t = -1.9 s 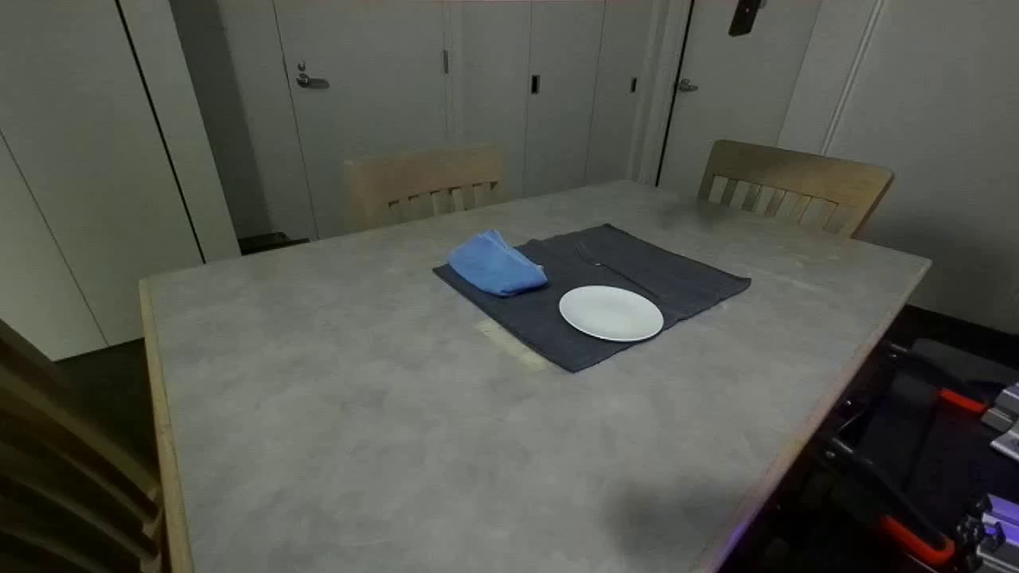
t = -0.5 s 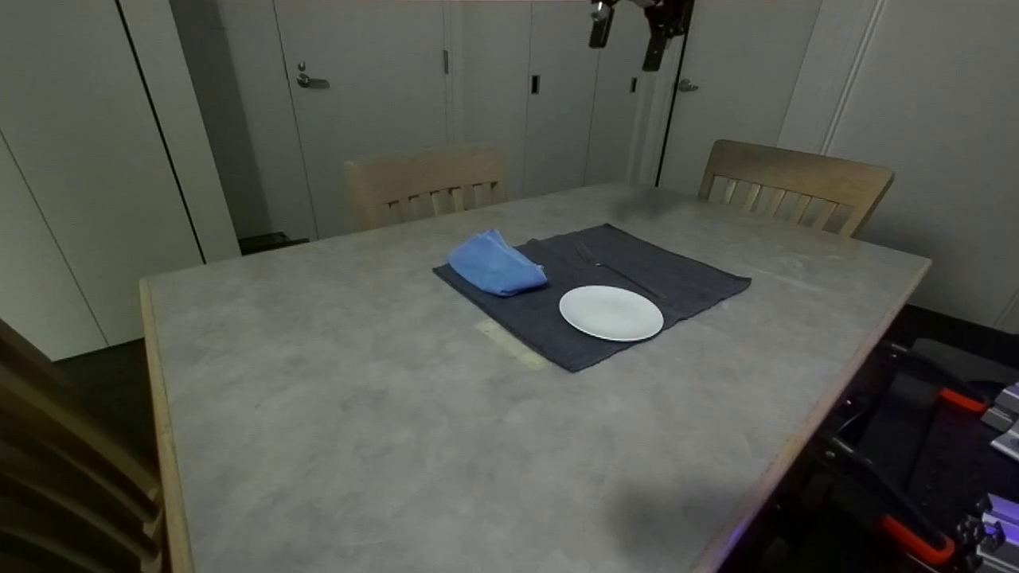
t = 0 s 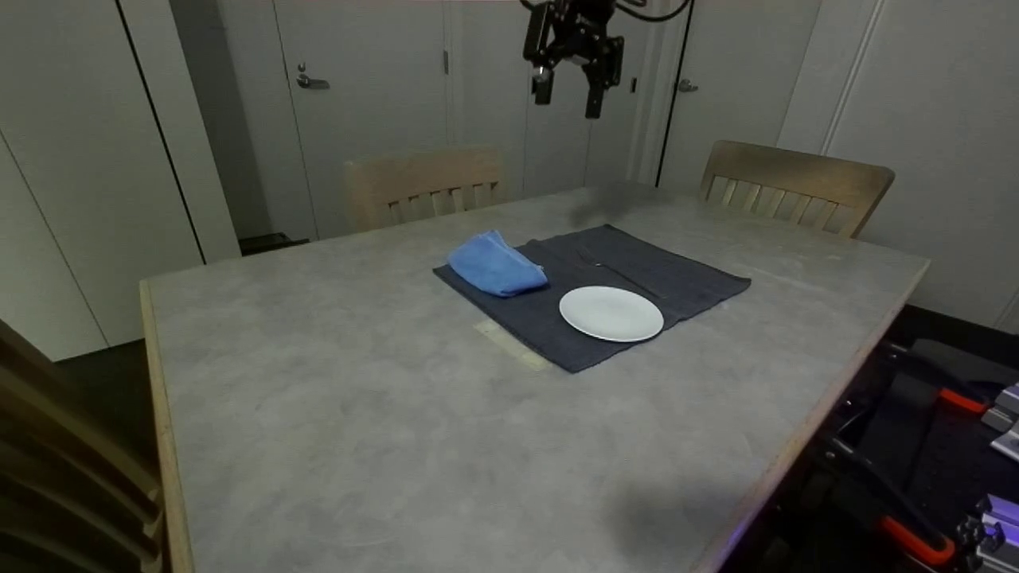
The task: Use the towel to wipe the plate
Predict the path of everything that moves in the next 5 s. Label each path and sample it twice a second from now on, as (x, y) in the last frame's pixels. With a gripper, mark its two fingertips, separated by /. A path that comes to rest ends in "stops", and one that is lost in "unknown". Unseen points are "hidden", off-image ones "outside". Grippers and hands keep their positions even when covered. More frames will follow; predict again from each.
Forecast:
blue towel: (495, 266) (495, 266) (495, 266) (495, 266) (495, 266) (495, 266) (495, 266) (495, 266) (497, 267) (502, 268) (518, 269)
gripper: (591, 117)/(547, 105) (582, 174)/(541, 170) (582, 177)/(540, 174) (574, 217)/(535, 221) (545, 237)/(506, 242) (522, 229)/(484, 235) (524, 244)/(487, 251) (530, 256)/(493, 262) (523, 266)/(505, 269) (521, 274)/(518, 274) (532, 265)/(529, 265)

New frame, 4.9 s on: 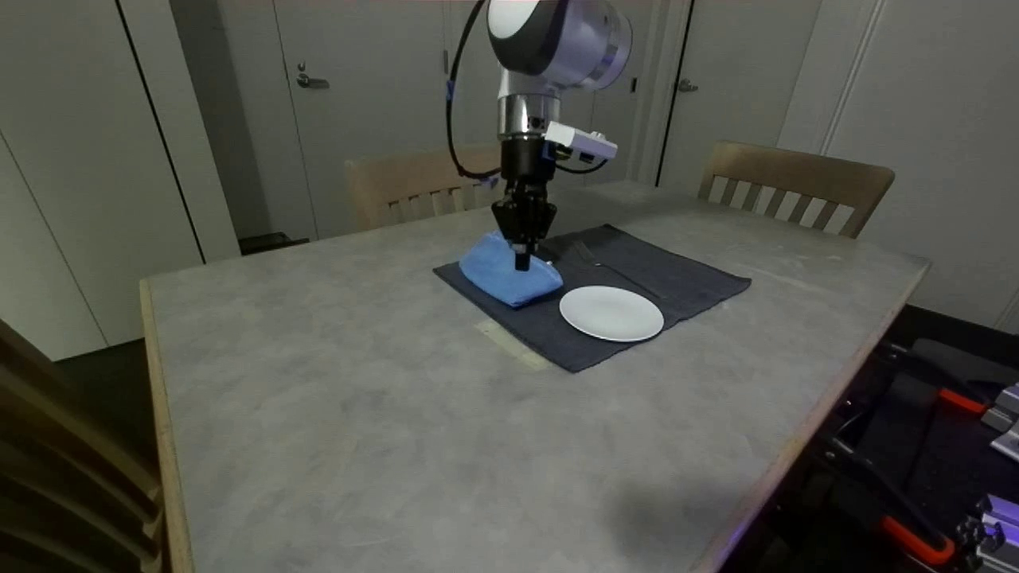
blue towel: (509, 272) (542, 259) (604, 278) (654, 302) (650, 299) (618, 295) (607, 292) (596, 291) (577, 303) (568, 294) (571, 296)
white plate: (611, 314) (611, 314) (611, 314) (611, 314) (610, 314) (587, 315) stops
gripper: (526, 270)/(524, 270) (562, 253)/(560, 254) (630, 267)/(628, 267) (677, 296)/(675, 297) (670, 298)/(668, 298) (639, 295)/(637, 295) (627, 277)/(625, 277) (619, 282)/(617, 283) (588, 297)/(585, 297) stops

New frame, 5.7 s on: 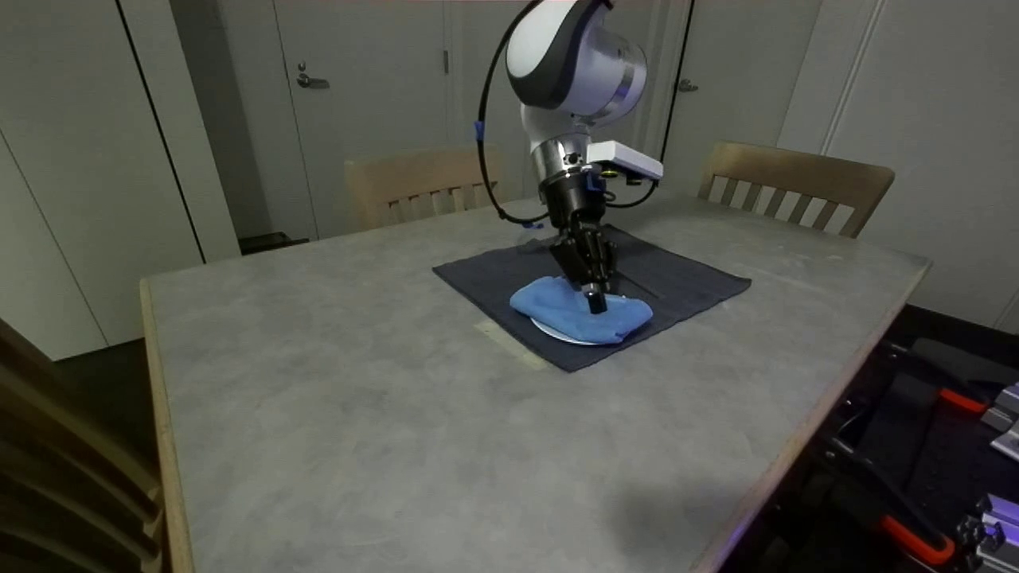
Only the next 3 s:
blue towel: (580, 310) (550, 289) (521, 267) (495, 262) (478, 261) stops
gripper: (605, 312)/(602, 313) (594, 290)/(591, 291) (540, 262)/(537, 263) (503, 245)/(500, 246) (498, 265)/(495, 265) (499, 234)/(479, 238) (501, 207)/(470, 212)

